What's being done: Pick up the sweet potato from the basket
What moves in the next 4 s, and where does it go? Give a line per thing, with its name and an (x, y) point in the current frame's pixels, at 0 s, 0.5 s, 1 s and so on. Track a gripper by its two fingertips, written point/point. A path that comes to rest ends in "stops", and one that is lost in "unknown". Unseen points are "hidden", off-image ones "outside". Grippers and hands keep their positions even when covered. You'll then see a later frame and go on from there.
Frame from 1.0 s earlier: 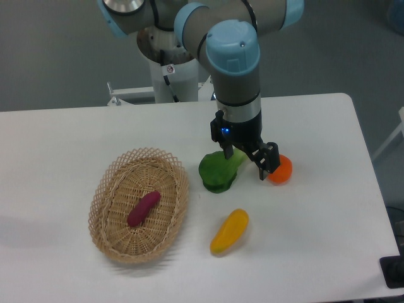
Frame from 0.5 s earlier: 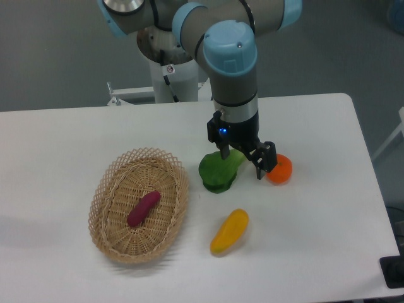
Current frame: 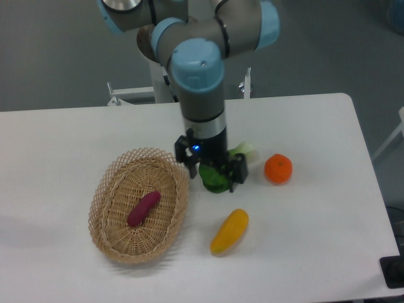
purple sweet potato: (143, 209) (143, 209) (143, 209) (143, 209) (143, 209) (141, 208) (146, 208) (165, 207) (212, 203)
gripper: (230, 189)/(194, 178) (180, 205)/(146, 195) (161, 212)/(133, 196) (160, 213)/(132, 198) (156, 213)/(136, 202) (153, 213)/(140, 205) (155, 211)/(144, 205) (172, 207)/(163, 203) (207, 208)/(197, 204)

